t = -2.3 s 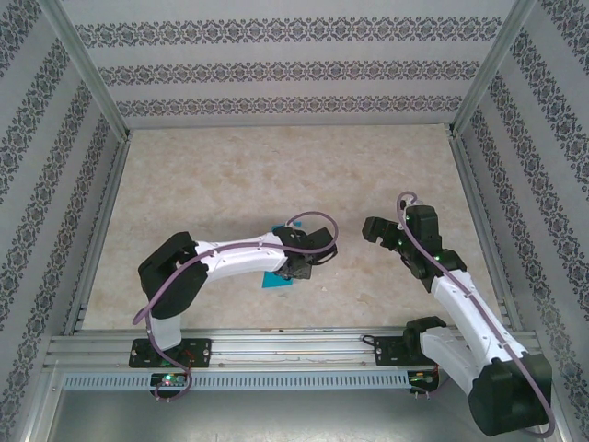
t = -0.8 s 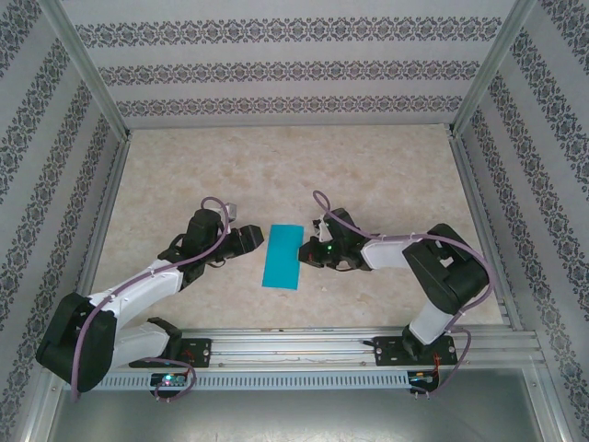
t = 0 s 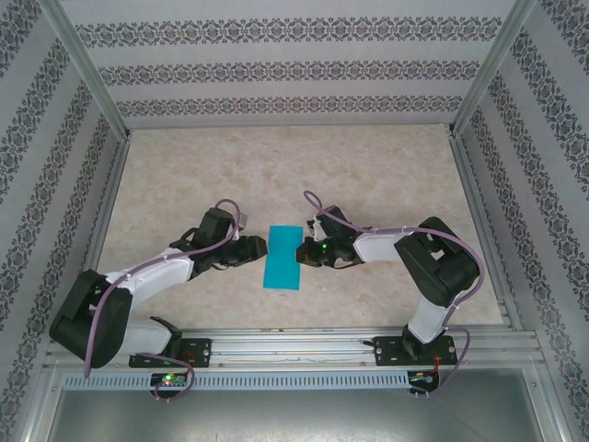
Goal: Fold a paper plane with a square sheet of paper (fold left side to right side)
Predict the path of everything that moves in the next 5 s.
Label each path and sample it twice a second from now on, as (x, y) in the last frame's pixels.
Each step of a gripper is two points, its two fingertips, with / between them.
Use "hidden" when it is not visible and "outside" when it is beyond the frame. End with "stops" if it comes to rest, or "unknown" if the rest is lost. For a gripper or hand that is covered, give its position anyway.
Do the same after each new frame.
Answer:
robot's left gripper: (257, 254)/(267, 250) (263, 264)/(273, 261) (265, 269)/(275, 265) (268, 267)/(278, 263) (270, 263)/(281, 259) (271, 261)/(282, 257) (276, 260)/(276, 260) (277, 259)/(277, 258) (279, 259)/(280, 259) stops
robot's right gripper: (297, 260)/(297, 260) (297, 260)/(297, 260) (297, 260)/(297, 260) (297, 260)/(297, 260) (297, 260)/(297, 260) (297, 260)/(297, 260) (297, 258)/(297, 258) (294, 253)/(308, 247) (283, 302)/(296, 282) (275, 289)/(285, 274) (282, 276)/(283, 275)

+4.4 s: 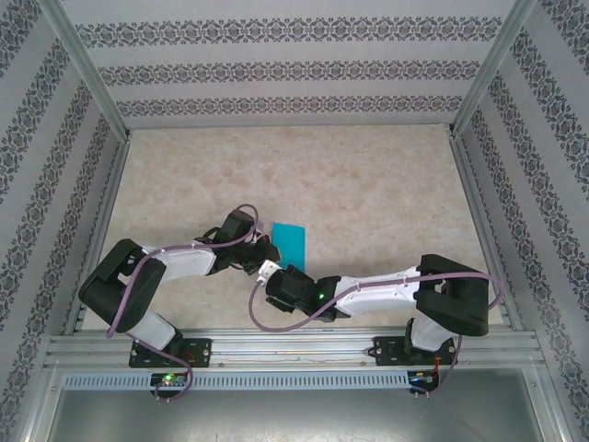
robot's left gripper: (281, 260)/(281, 259) (279, 261)/(282, 259) (264, 247)/(272, 242) (283, 245)/(286, 244) (289, 253)/(289, 253) stops
robot's right gripper: (273, 291)/(285, 274) (282, 277)/(282, 276) (289, 280)/(289, 280) (286, 284)/(286, 283) (287, 283)/(288, 282) (294, 275)/(294, 275) (300, 271)/(301, 271) stops

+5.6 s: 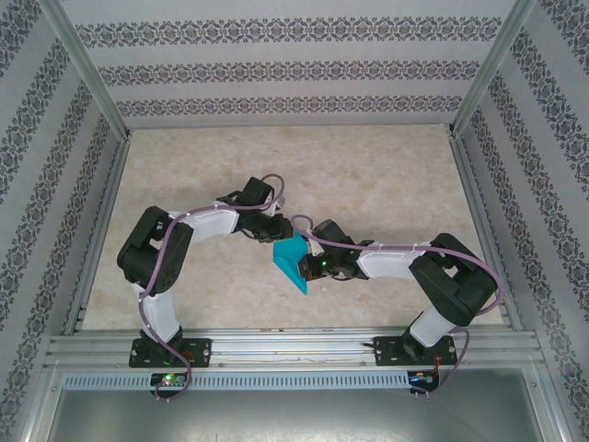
robot's left gripper: (287, 238)/(292, 237) (280, 255)/(283, 255) (291, 268)/(293, 267) (291, 269)/(293, 268) (288, 270)/(290, 270) stops
robot's right gripper: (301, 270)/(301, 270) (300, 270)/(300, 270) (300, 271)/(300, 270) (299, 270)/(299, 270) (299, 270)/(299, 270) (298, 270)/(301, 270) (299, 256)/(306, 256) (297, 282)/(297, 282) (298, 288)/(298, 288) stops

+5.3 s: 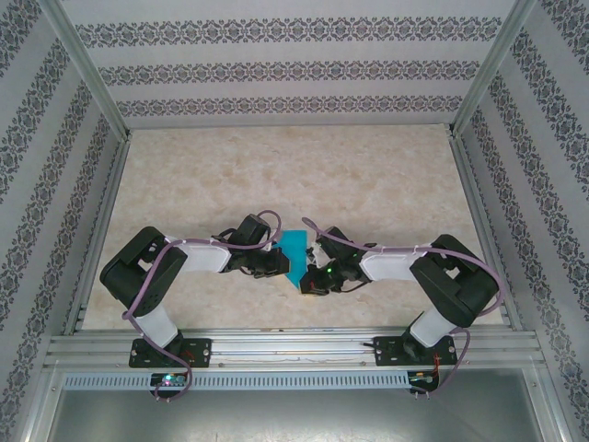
robot's left gripper: (288, 272)/(290, 271) (288, 271)/(290, 271) (288, 271)/(290, 271) (288, 271)/(291, 271) (286, 272)/(287, 271) (294, 272)/(295, 272) (292, 272)/(293, 272) (282, 263)/(283, 263) (268, 250)/(268, 249) (284, 268)/(285, 268) (286, 267)/(286, 267)

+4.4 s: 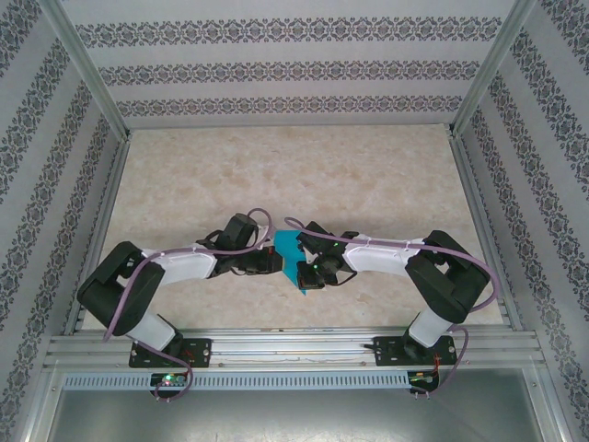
robot's right gripper: (303, 287)/(303, 287) (303, 287)/(303, 287) (303, 285)/(303, 285) (290, 279)/(290, 279) (289, 279)/(289, 279) (290, 278)/(291, 278) (293, 281)/(294, 281) (299, 286)/(299, 286) (308, 291)/(308, 291) (299, 286)/(300, 286) (302, 291)/(302, 291)

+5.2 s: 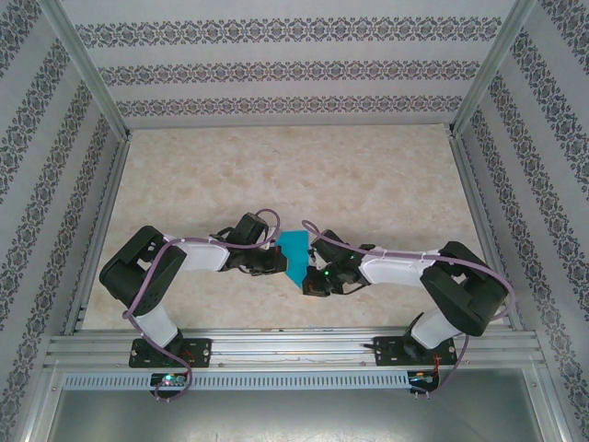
robot's left gripper: (286, 269)/(287, 269) (285, 264)/(291, 262) (260, 241)/(273, 237) (256, 254)/(268, 248) (269, 249)/(279, 244) (278, 243)/(284, 239) (283, 239)/(287, 237) (286, 238)/(290, 236) (286, 237)/(290, 234) (286, 236)/(290, 234) (281, 232)/(287, 229)
robot's right gripper: (305, 293)/(305, 293) (317, 272)/(327, 273) (301, 261)/(312, 259) (303, 258)/(304, 258) (304, 254)/(304, 254) (304, 256)/(309, 255) (303, 263)/(316, 257) (299, 276)/(311, 269) (298, 273)/(309, 267) (301, 272)/(309, 268) (306, 270)/(306, 270)

